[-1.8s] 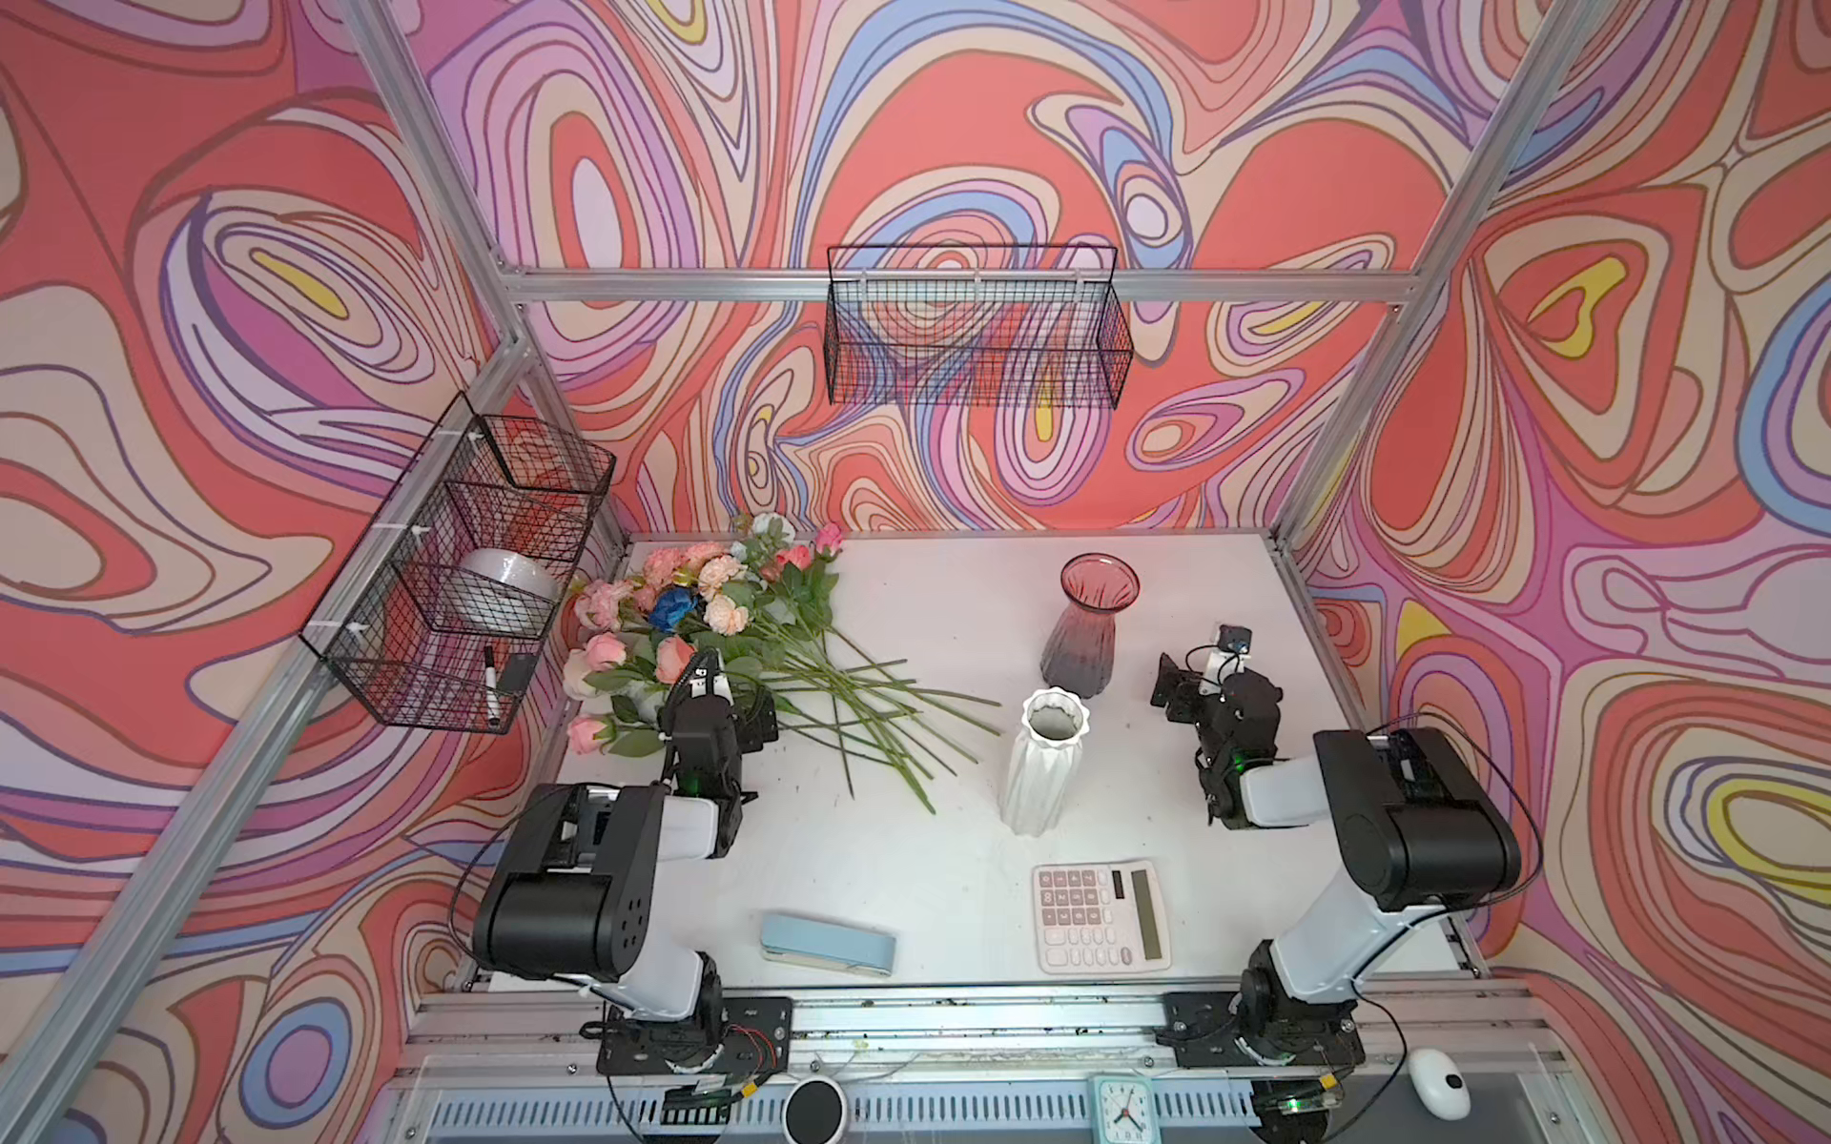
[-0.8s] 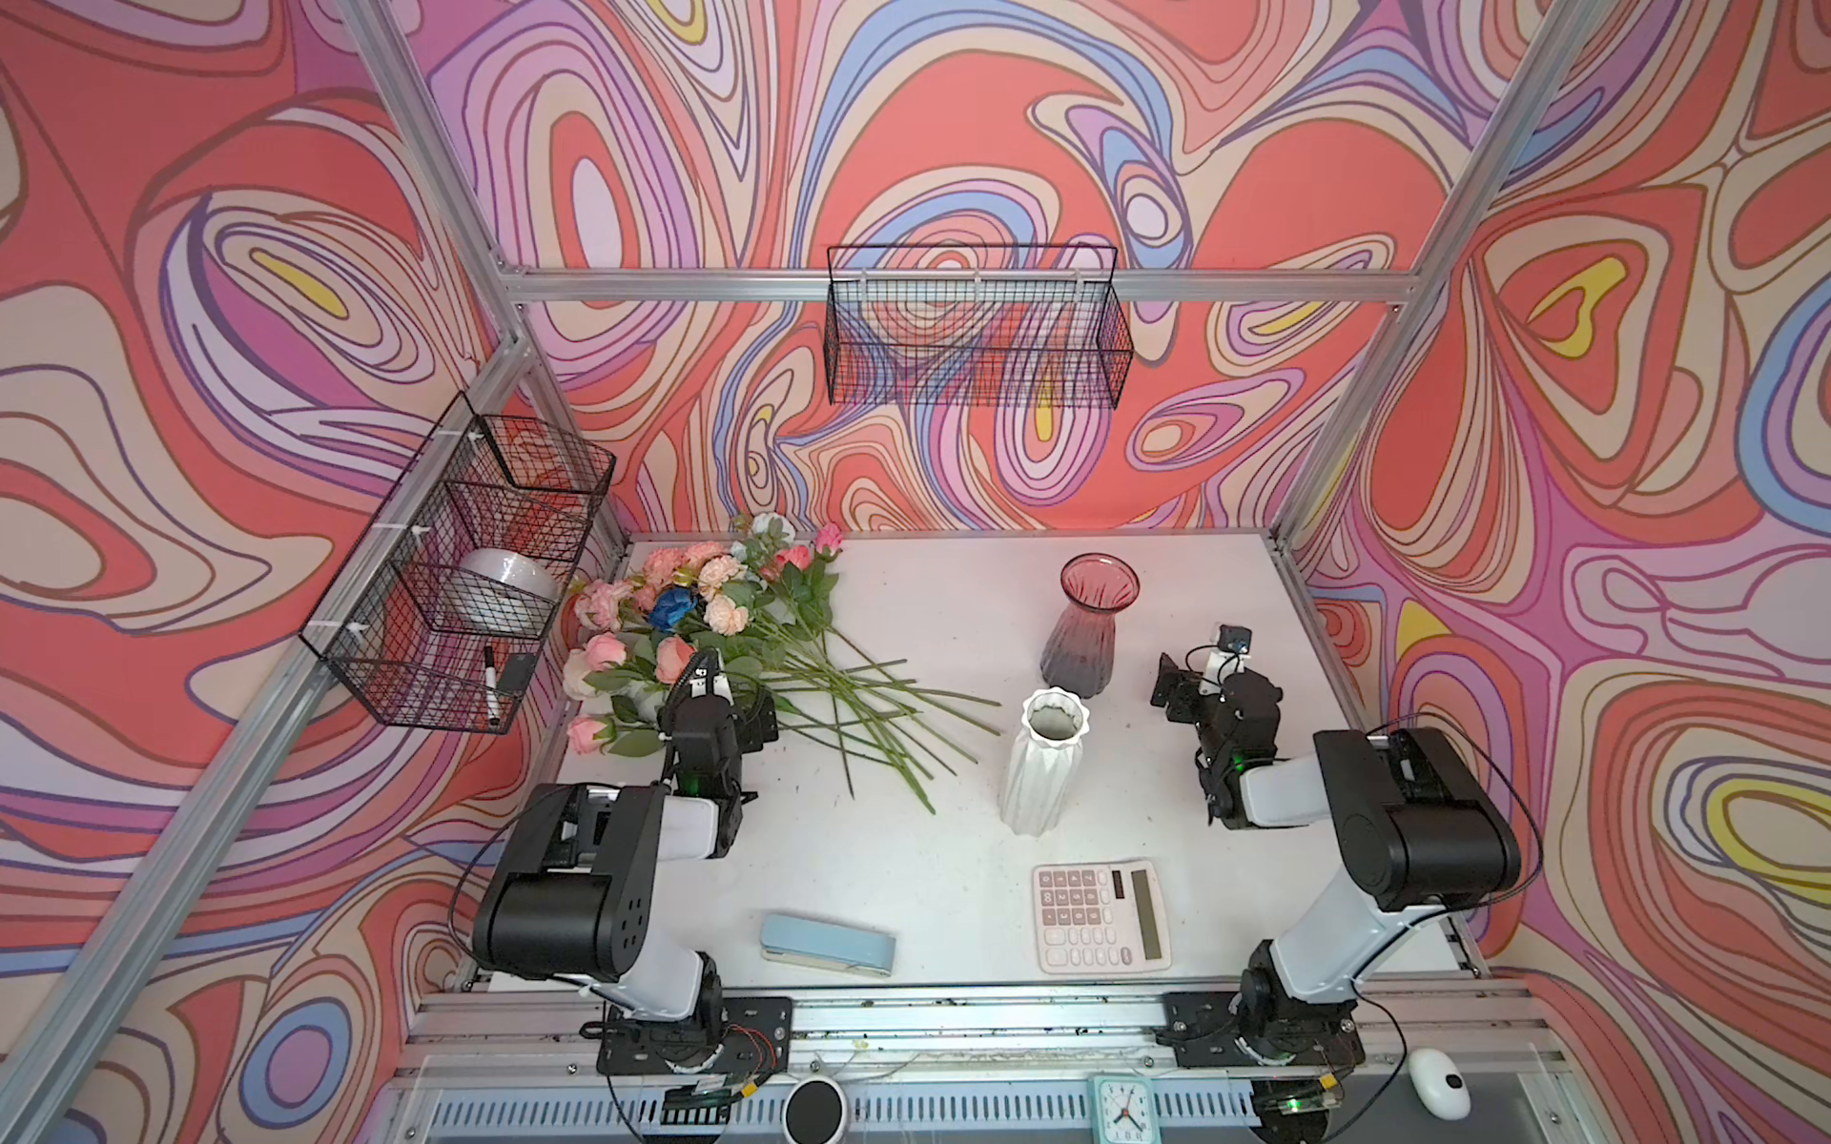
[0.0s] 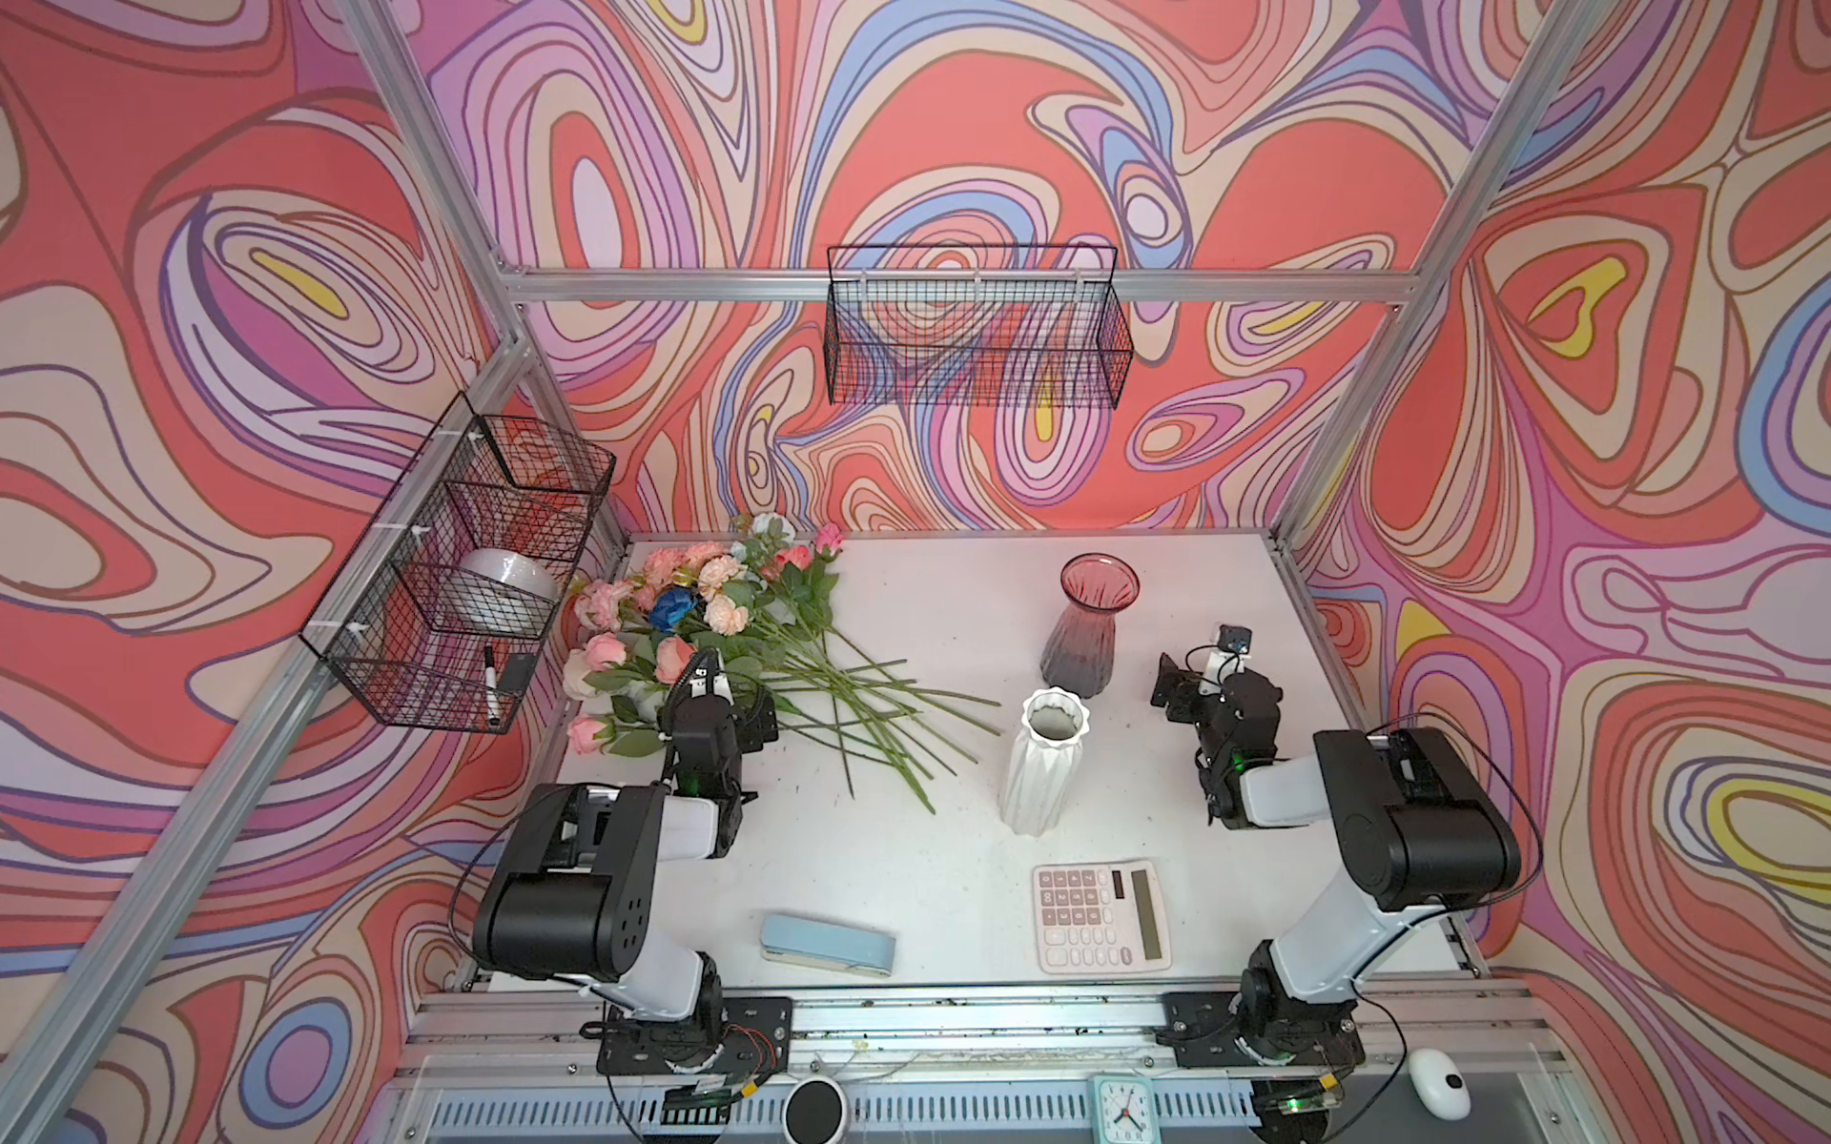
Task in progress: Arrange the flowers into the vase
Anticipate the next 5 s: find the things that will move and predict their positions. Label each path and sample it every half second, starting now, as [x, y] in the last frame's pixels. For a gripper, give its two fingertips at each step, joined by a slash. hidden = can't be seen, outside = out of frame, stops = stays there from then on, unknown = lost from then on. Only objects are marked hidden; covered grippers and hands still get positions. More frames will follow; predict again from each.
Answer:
white ribbed vase: [1044, 761] [1044, 761] [1044, 761] [1044, 761] [1044, 761] [1041, 761] [1021, 761] [984, 758] [960, 756] stops
robot's left gripper: [688, 696]/[758, 687] [685, 679]/[757, 671] [660, 635]/[729, 603] [686, 675]/[724, 620] [827, 688]/[873, 664] [839, 728]/[890, 708] [837, 733]/[889, 716] [823, 740]/[880, 725] stops
robot's right gripper: [1162, 658]/[1226, 666] [1168, 652]/[1233, 661] [1226, 617]/[1287, 656] [1204, 634]/[1257, 675] [1131, 655]/[1174, 662] [1013, 735]/[1072, 712] [1007, 727]/[1054, 708] [952, 727]/[998, 703] [926, 714]/[972, 689] [938, 728]/[985, 701] [932, 743]/[996, 704]

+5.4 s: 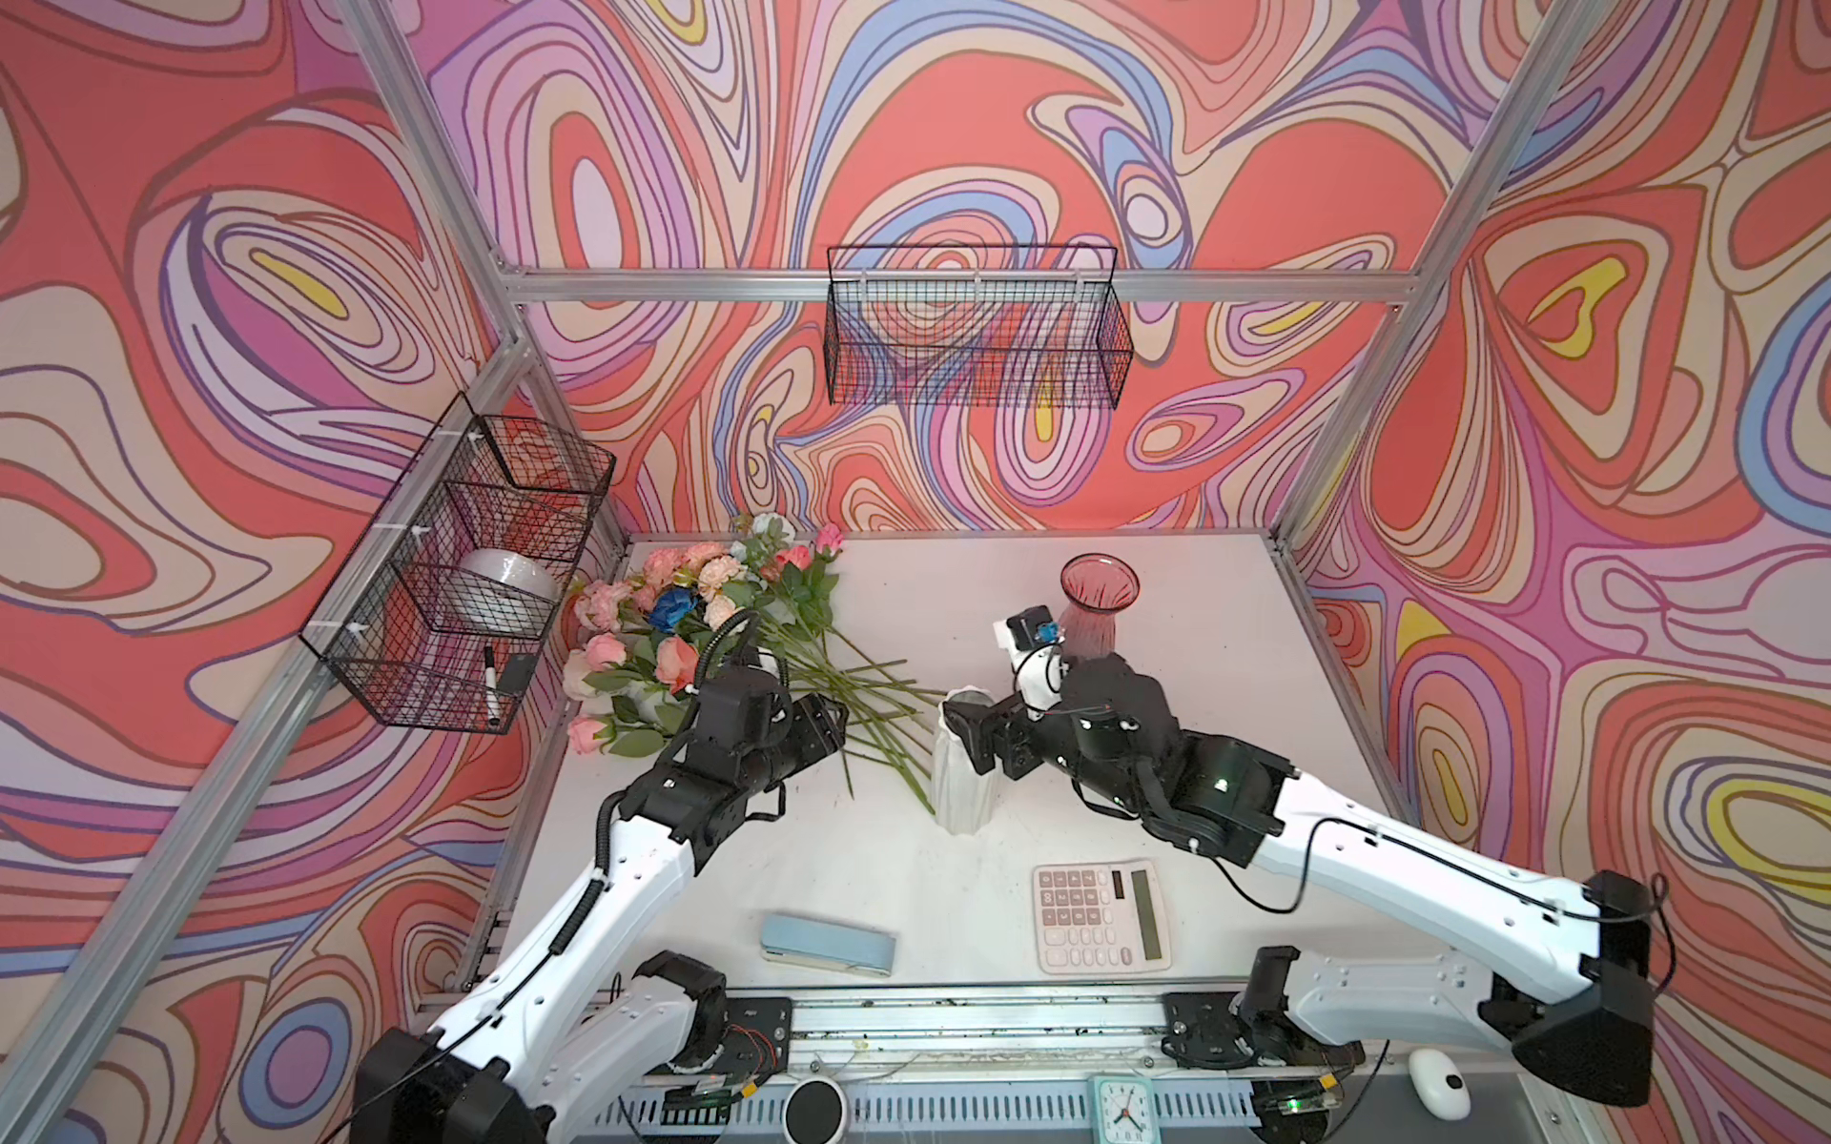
cream peony stem: [784, 646] [784, 646] [784, 646] [784, 646] [791, 638] [796, 614] [785, 532] [813, 420] [851, 434] [867, 458] [984, 400]
robot's left gripper: [808, 726]/[844, 706] [791, 667]/[813, 647] [795, 661]/[811, 648] [797, 665]/[813, 652] [806, 651]/[818, 640] [812, 640]/[814, 637] [791, 527]/[794, 525] [834, 451]/[837, 450] [877, 497]/[880, 498] [836, 524]/[870, 540] [779, 663]/[820, 658]
robot's right gripper: [947, 705]/[1012, 668] [997, 688]/[1044, 665] [1009, 693]/[1058, 672] [1009, 695]/[1058, 674] [1003, 699]/[1054, 678] [1001, 699]/[1051, 678] [993, 691]/[1050, 664] [886, 633]/[943, 577] [867, 600]/[911, 556] [908, 599]/[908, 599] [967, 543]/[967, 543]

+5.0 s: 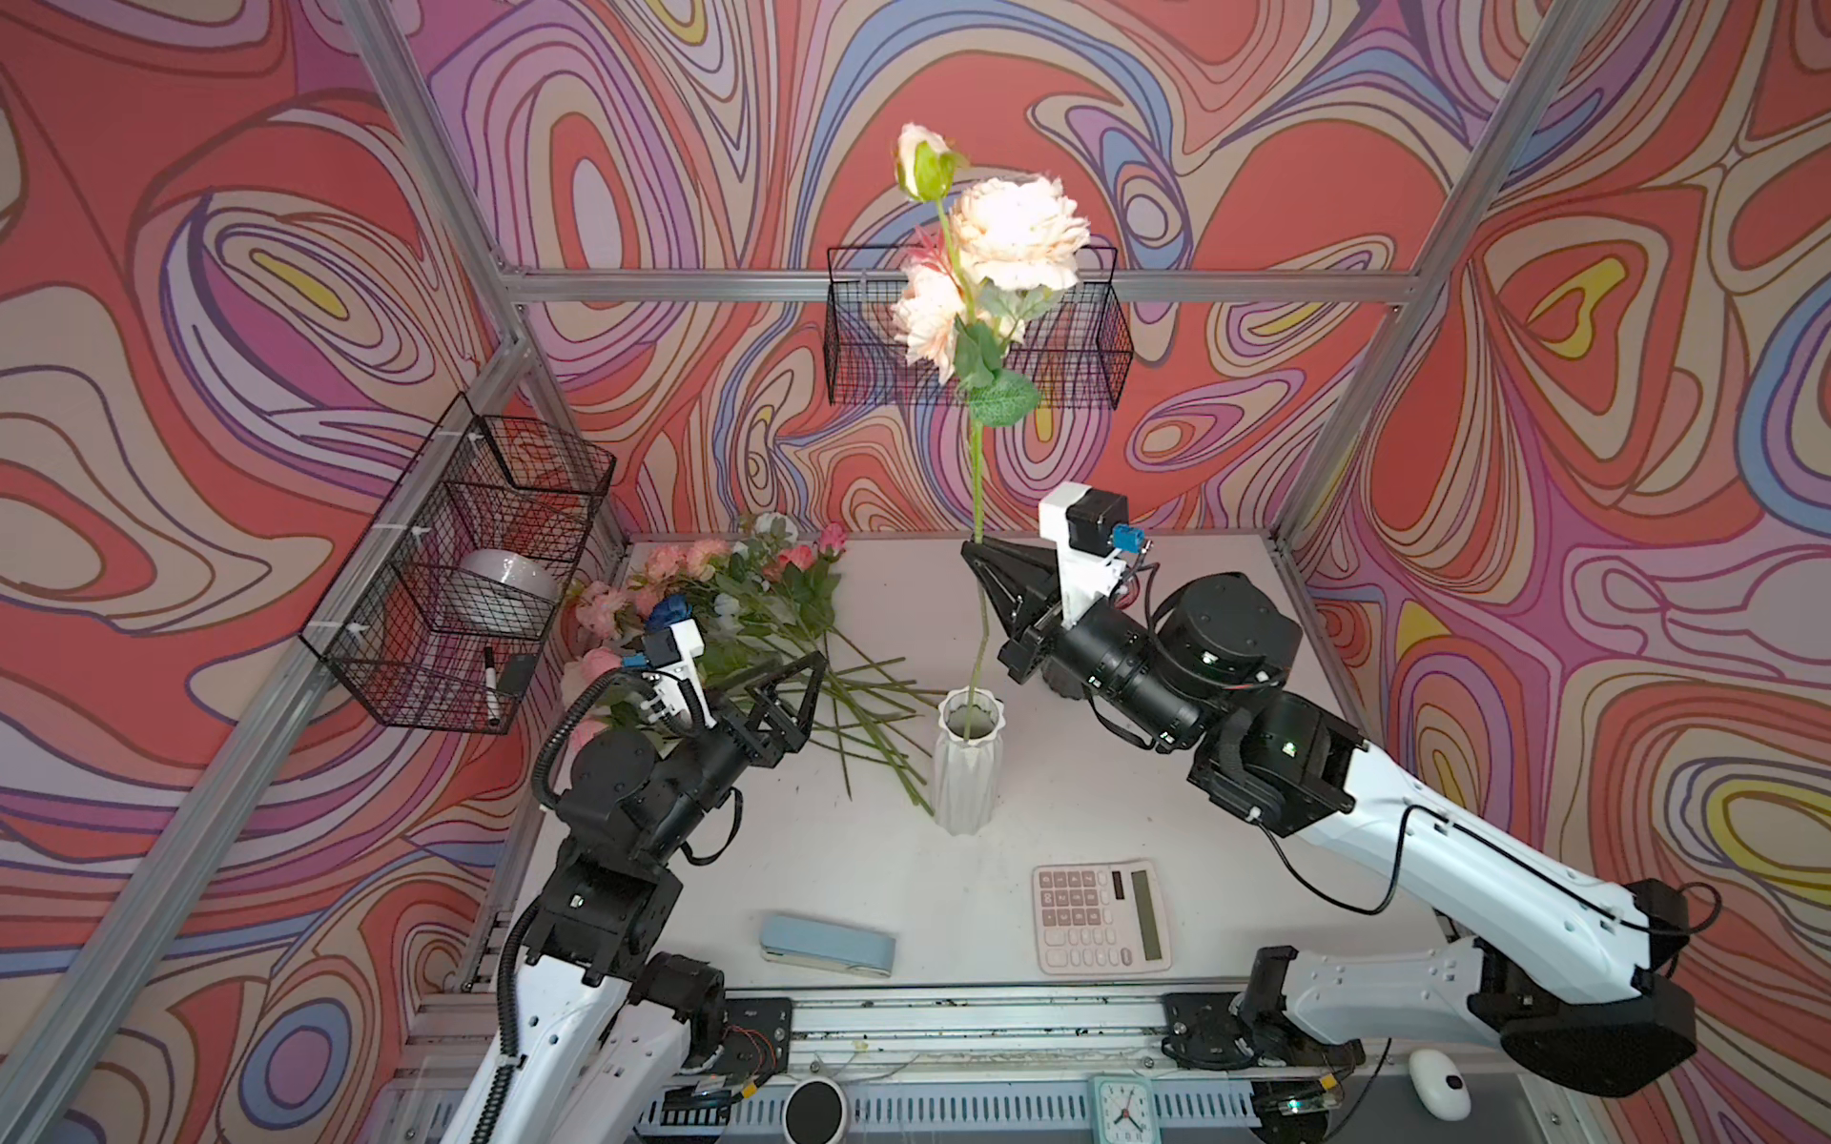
cream peony stem: [984, 400] [944, 452] [938, 601] stops
pink peony stem: [761, 643] [761, 643] [761, 643] [761, 643] [761, 643] [761, 643] [771, 635] [744, 592] [698, 546] [710, 536] [760, 538]
robot's left gripper: [779, 663]/[820, 658] [775, 695]/[816, 684] [779, 716]/[822, 694] [803, 716]/[835, 694] [810, 660]/[834, 641] [807, 664]/[827, 650] [814, 663]/[818, 660] [794, 612]/[796, 610] [758, 584]/[761, 583] [785, 656]/[787, 656] [818, 706]/[820, 708]
robot's right gripper: [967, 543]/[967, 543] [948, 565]/[949, 565] [956, 645]/[990, 629] [1006, 665]/[1046, 649] [1034, 680]/[1068, 666] [1044, 680]/[1080, 667] [1046, 680]/[1081, 668] [1047, 680]/[1083, 668] [1037, 686]/[1074, 670] [880, 741]/[906, 701] [798, 767]/[809, 739]

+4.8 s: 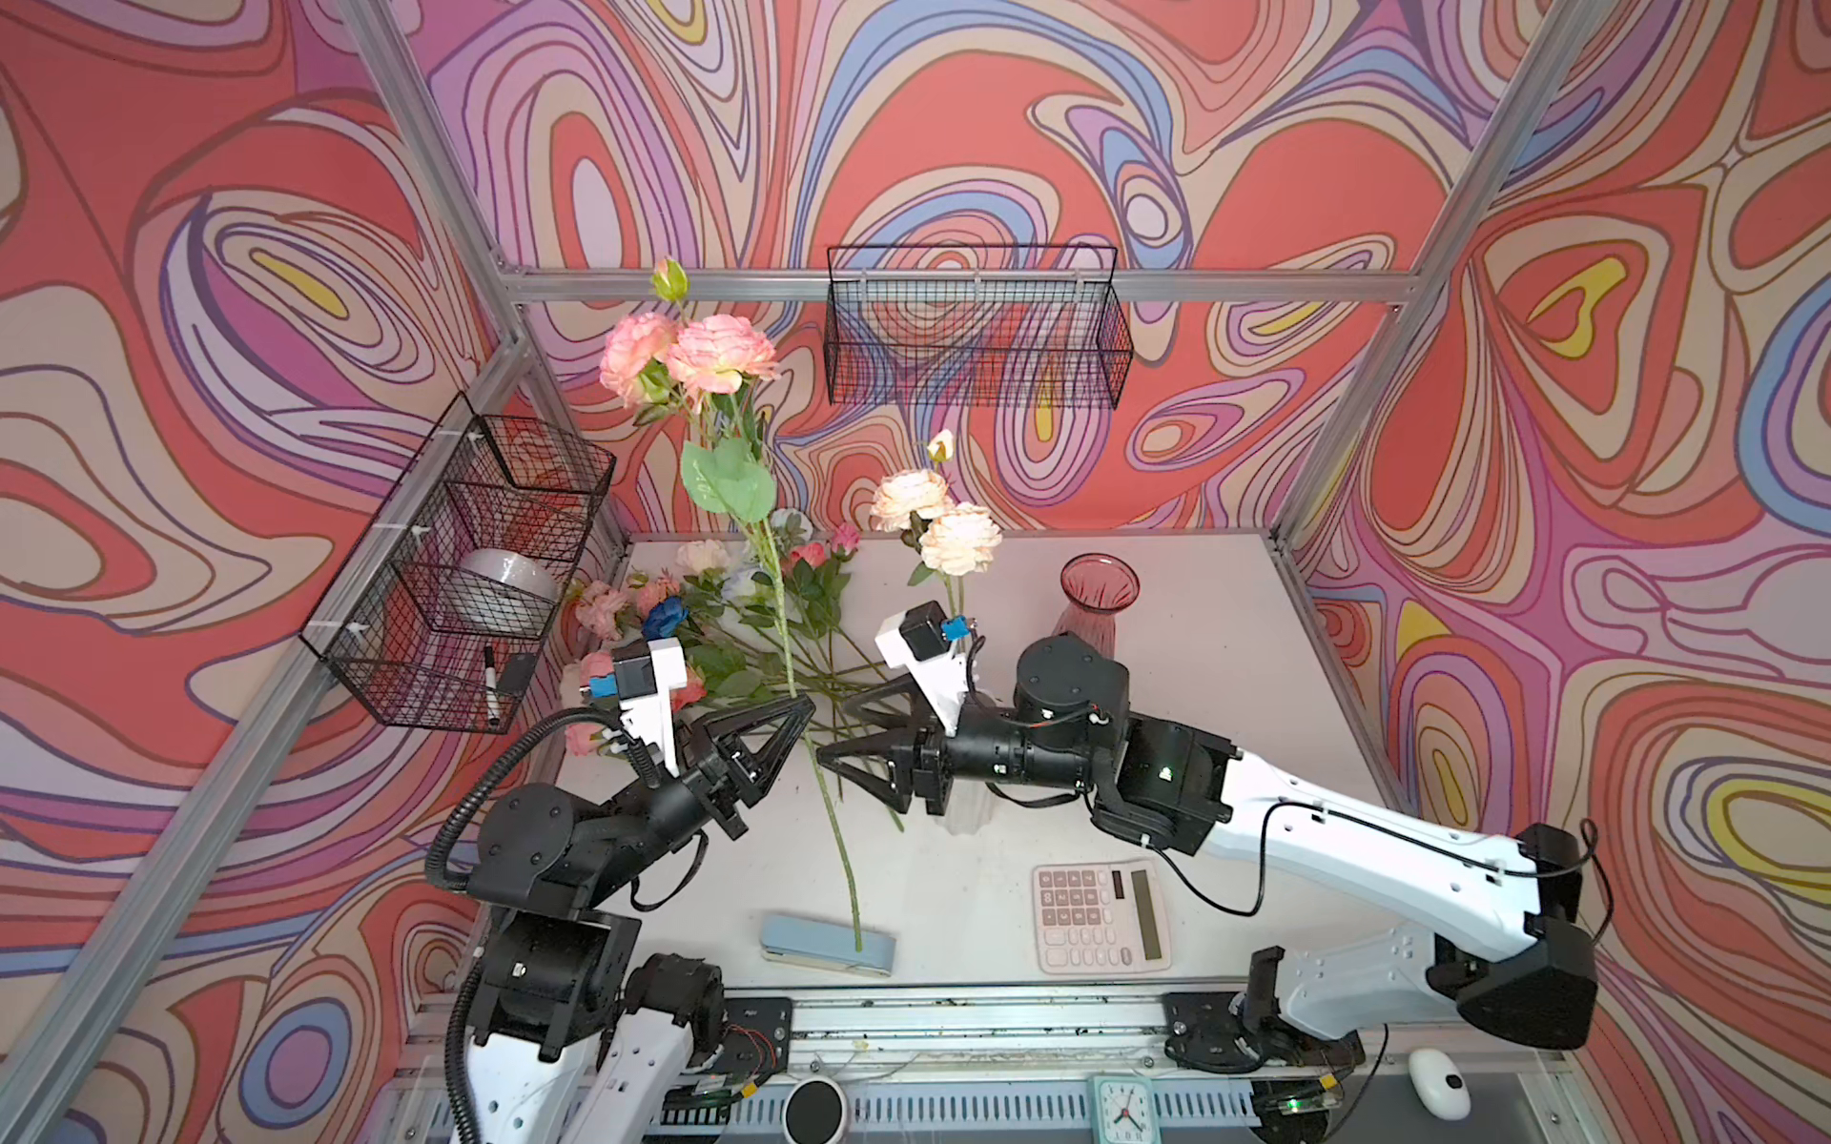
pink peony stem: [750, 543] [775, 529] [1159, 349] [1086, 373] [1006, 434] [1016, 515] [1037, 545] stops
blue rose: [747, 669] [747, 669] [747, 669] [747, 669] [747, 669] [747, 669] [747, 669] [747, 669] [747, 669] [761, 650] [734, 591]
robot's left gripper: [809, 701]/[811, 703] [817, 677]/[829, 706] [748, 670]/[787, 711] [759, 685]/[802, 706] [772, 696]/[816, 701] [780, 707]/[825, 696] [798, 720]/[828, 698] [794, 707]/[819, 680] [808, 684]/[822, 668] [816, 672]/[817, 670] [794, 622]/[795, 620]
robot's right gripper: [817, 756]/[839, 711] [814, 765]/[814, 765] [996, 640]/[996, 640] [989, 581]/[989, 581] [973, 653]/[975, 652] [970, 686]/[1011, 667] [1012, 698]/[1032, 688] [1023, 700]/[1040, 692] [1032, 700]/[1047, 692] stops

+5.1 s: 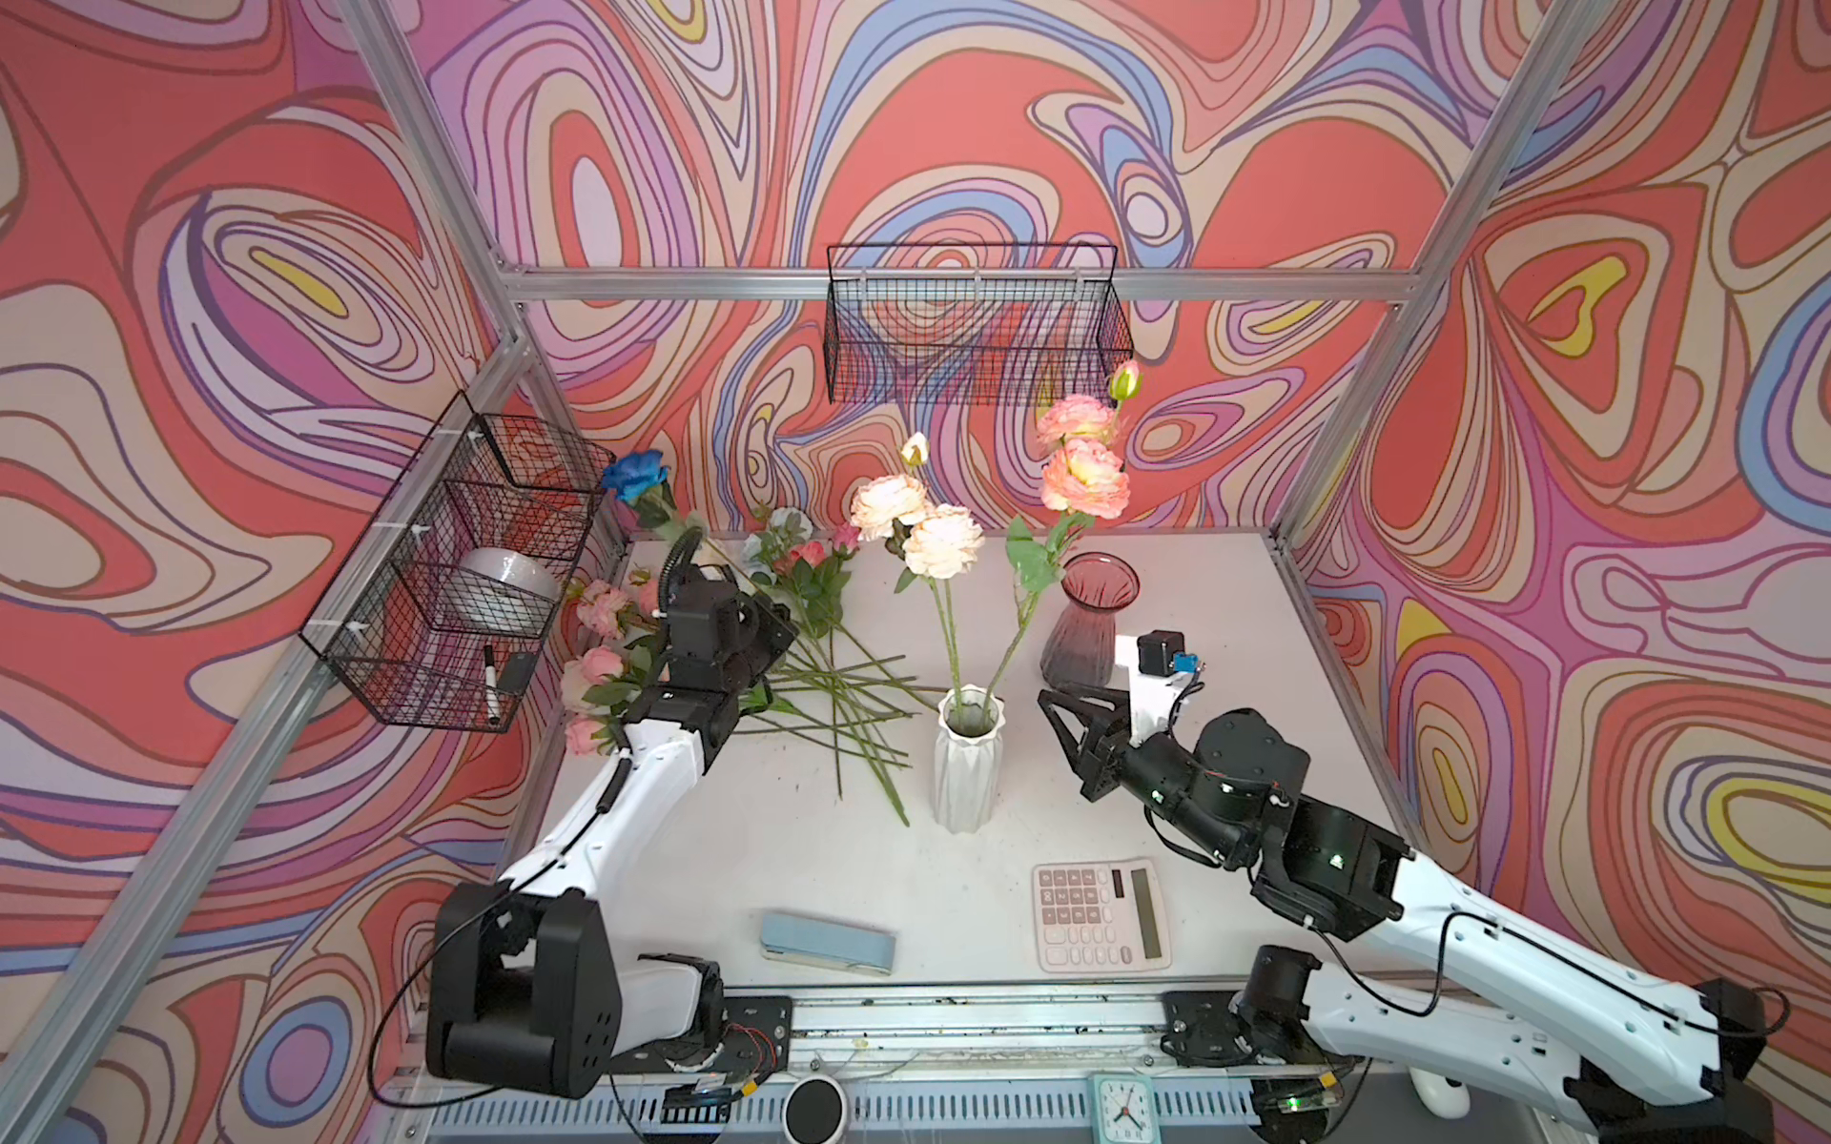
blue rose: [727, 578] [623, 505] [648, 428] [797, 445] [898, 472] [904, 590] [881, 612] stops
robot's left gripper: [783, 609]/[784, 607] [718, 569]/[719, 568] [792, 533]/[794, 533] [891, 523]/[893, 523] [949, 587]/[952, 588] [904, 619]/[946, 632] [830, 693]/[874, 703] [785, 730]/[830, 717] [795, 717]/[812, 695] [808, 654]/[820, 635] [807, 649]/[820, 635]

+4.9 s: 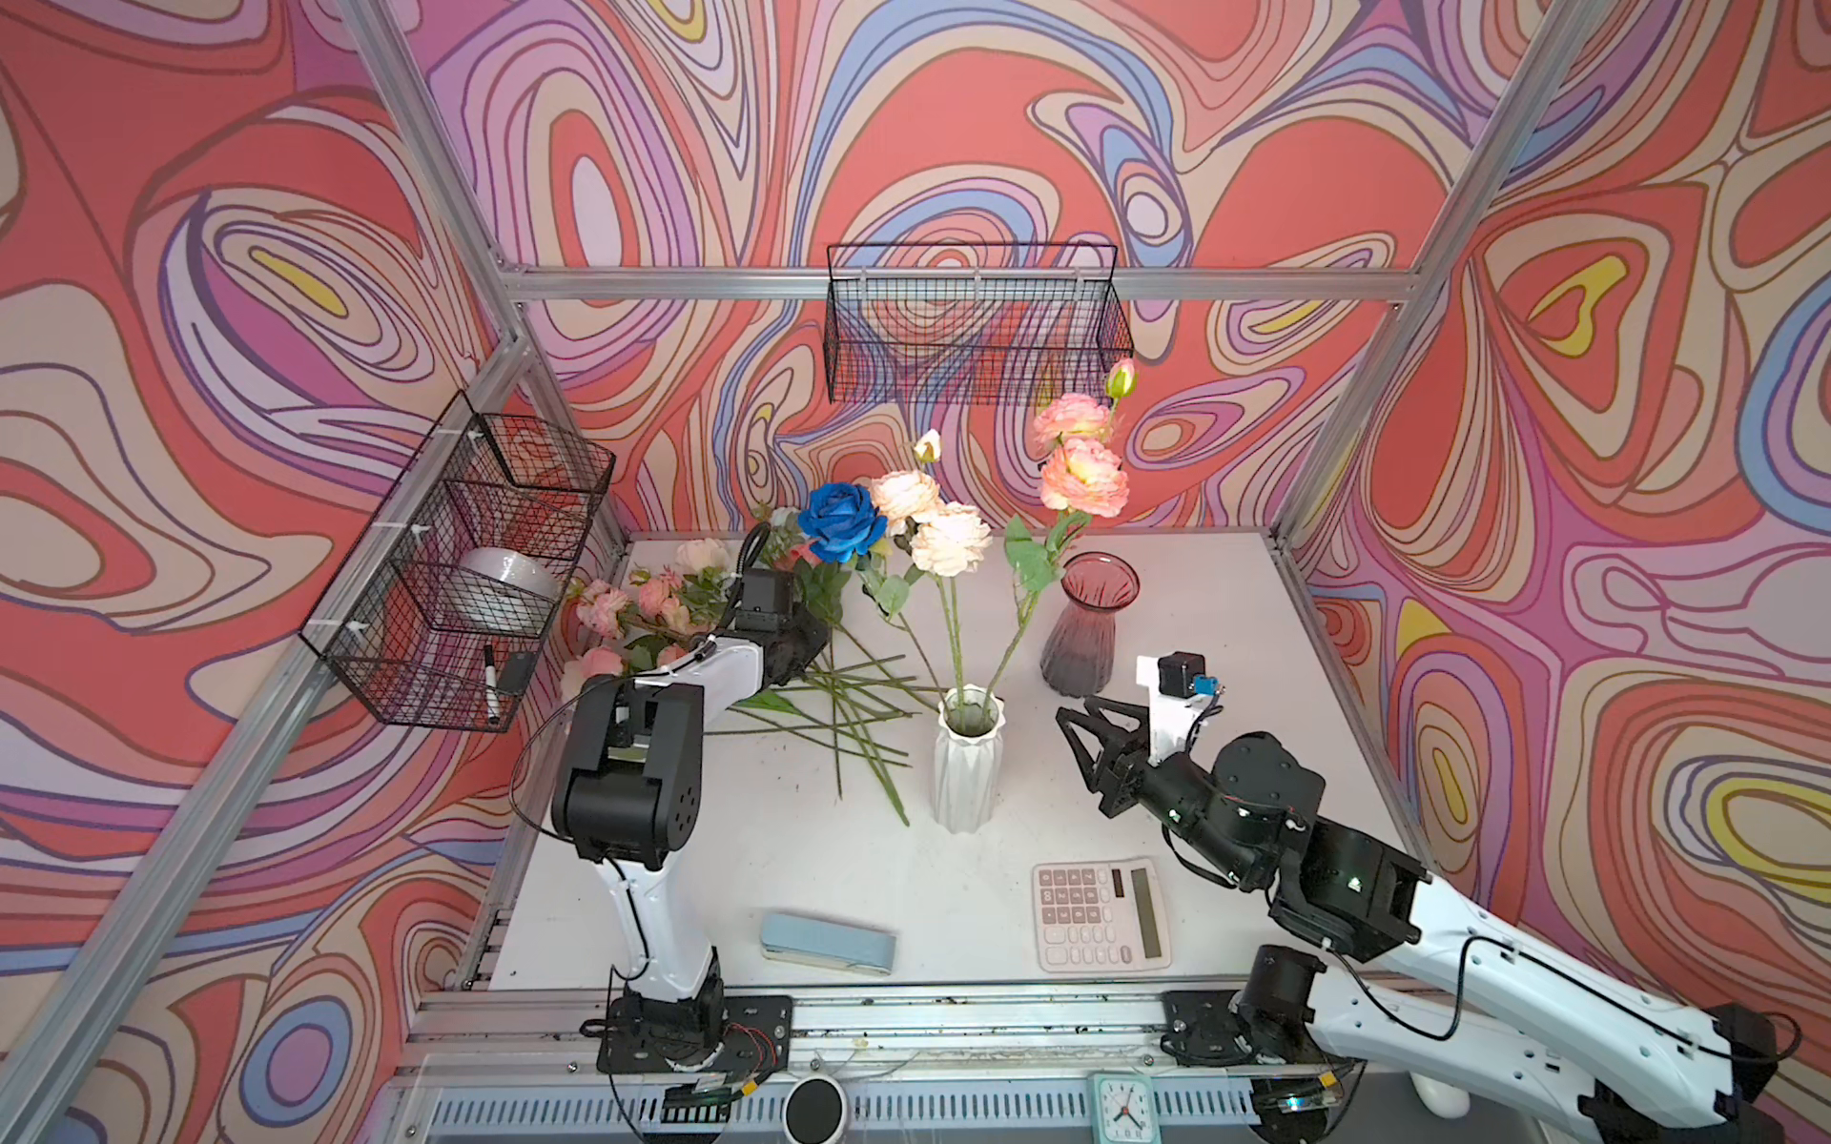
pale blue peony stem: [807, 623] [807, 623] [798, 635] [761, 566] [695, 484] [638, 506] [709, 549] [747, 558] [847, 558] [1099, 355] [1127, 315]
coral pink rose: [855, 635] [855, 635] [850, 638] [830, 655] [844, 784] stops
robot's left gripper: [807, 646]/[821, 631] [810, 640]/[821, 629] [815, 639]/[818, 637] [774, 561]/[777, 559] [731, 513]/[735, 511] [713, 592]/[716, 591] [769, 695]/[771, 697] [793, 731]/[794, 734] [780, 690]/[803, 750] [739, 717]/[781, 757] [743, 721]/[787, 755]
robot's right gripper: [1059, 713]/[1083, 704] [1057, 713]/[1080, 704] [1053, 714]/[1076, 705] [1057, 716]/[1079, 706] [1059, 715]/[1081, 706] [1037, 724]/[1064, 703] [835, 850]/[855, 793] [776, 817]/[779, 803] [860, 789]/[860, 789] [963, 631]/[963, 631] [1001, 559]/[1001, 559]

